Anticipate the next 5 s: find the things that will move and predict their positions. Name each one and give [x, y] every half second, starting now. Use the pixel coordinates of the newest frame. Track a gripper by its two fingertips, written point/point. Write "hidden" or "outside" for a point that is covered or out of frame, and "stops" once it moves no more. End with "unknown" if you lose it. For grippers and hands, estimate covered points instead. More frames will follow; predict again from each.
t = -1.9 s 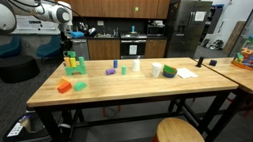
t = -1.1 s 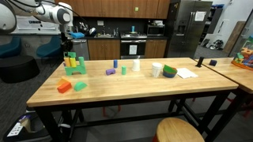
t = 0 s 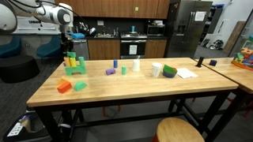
gripper: [70, 55]/[66, 57] [66, 52]/[60, 54] [64, 37]/[56, 39] [81, 39]/[71, 42] [84, 42]/[74, 45] [84, 43]/[72, 45] [87, 44]/[75, 45] [92, 50]/[81, 49] [91, 53]/[80, 52] [90, 54]/[79, 53] [90, 55]/[78, 56]

